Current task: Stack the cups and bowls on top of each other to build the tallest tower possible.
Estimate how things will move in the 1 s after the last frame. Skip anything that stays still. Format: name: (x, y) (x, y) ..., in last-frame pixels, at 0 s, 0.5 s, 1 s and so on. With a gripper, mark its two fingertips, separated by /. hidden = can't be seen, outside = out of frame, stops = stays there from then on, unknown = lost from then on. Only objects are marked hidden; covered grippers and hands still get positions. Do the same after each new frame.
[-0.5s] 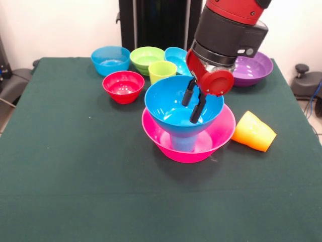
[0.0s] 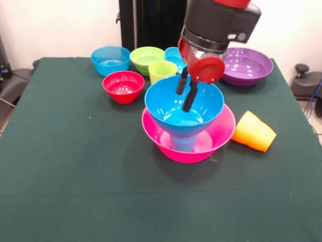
gripper: (183, 110)/(178, 97) (200, 85)/(194, 72) (235, 46)/(225, 34)

